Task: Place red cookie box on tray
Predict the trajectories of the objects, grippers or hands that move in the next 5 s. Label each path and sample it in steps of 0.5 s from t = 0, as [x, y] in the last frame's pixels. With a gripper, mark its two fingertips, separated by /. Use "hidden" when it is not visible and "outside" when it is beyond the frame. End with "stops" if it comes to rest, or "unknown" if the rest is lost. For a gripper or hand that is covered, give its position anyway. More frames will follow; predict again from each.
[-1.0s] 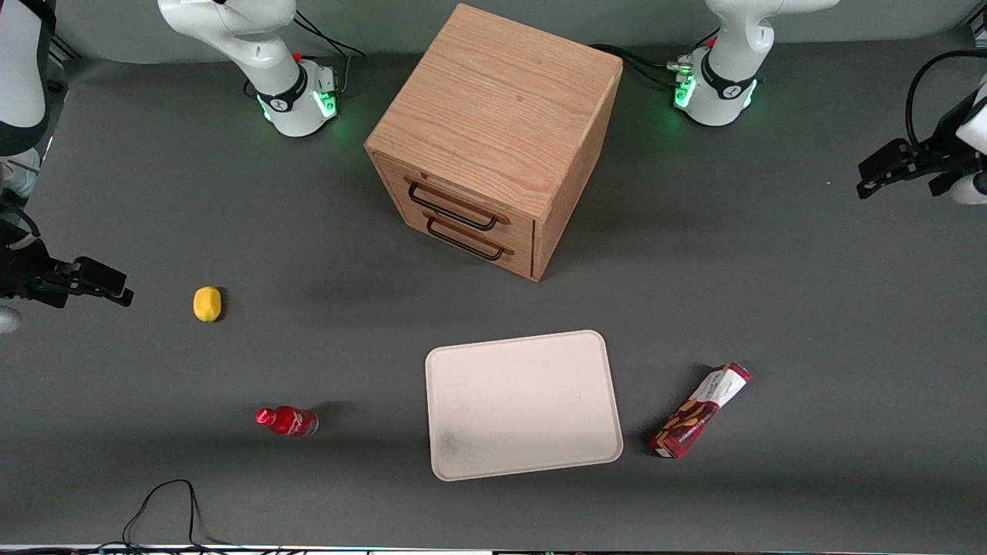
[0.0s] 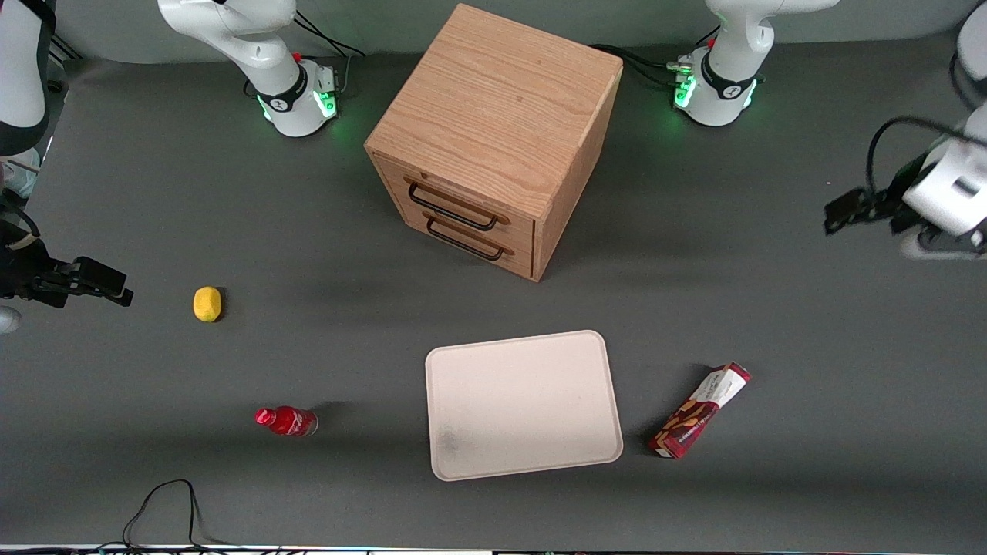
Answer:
red cookie box: [700, 410] [700, 410] [700, 410] [699, 411] [696, 411] [701, 396] [636, 390] [600, 394] stops
gripper: [826, 233]/[887, 232] [719, 354]/[772, 363] [683, 396]/[731, 409] [687, 406]/[715, 416] [694, 412]/[699, 413] [699, 399]/[703, 399] [633, 388]/[638, 388] [591, 398]/[594, 398] [596, 400]/[602, 400] [582, 407]/[622, 408] [677, 364]/[732, 356]

